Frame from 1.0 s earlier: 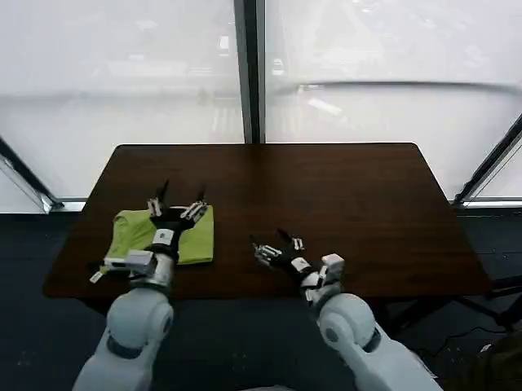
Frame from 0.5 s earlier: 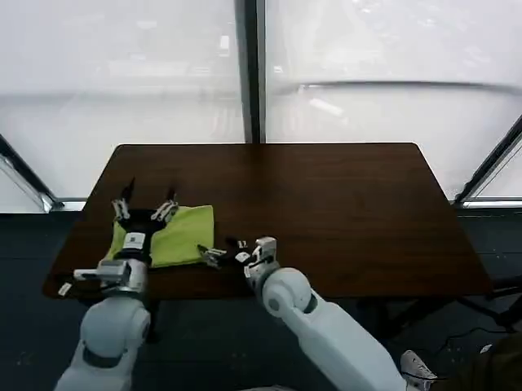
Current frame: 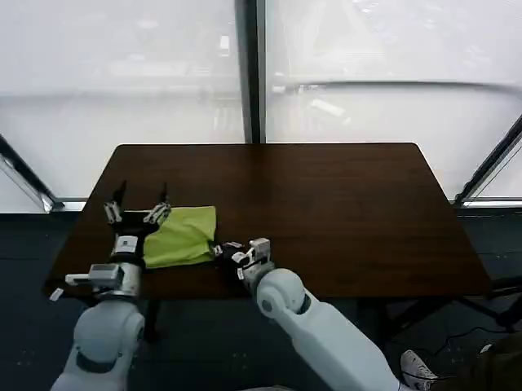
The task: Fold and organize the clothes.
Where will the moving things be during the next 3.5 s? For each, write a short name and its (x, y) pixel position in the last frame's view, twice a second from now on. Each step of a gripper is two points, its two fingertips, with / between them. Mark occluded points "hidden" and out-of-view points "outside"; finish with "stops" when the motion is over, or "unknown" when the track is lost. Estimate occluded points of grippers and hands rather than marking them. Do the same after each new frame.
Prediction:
green folded shirt: (165, 237) (230, 232) (275, 232) stops
left gripper: (125, 180)/(166, 182) (125, 182)/(164, 182) (129, 184)/(168, 185) (132, 198)/(168, 200) (111, 242)/(149, 244) (101, 274)/(139, 274) (109, 281)/(147, 283) (116, 288)/(154, 292)
right gripper: (209, 244)/(213, 242) (276, 236)/(280, 233) (317, 235)/(325, 235) (327, 222)/(361, 210) (365, 258)/(405, 255) (359, 287)/(396, 281) (360, 288)/(397, 284) (360, 290)/(399, 286)

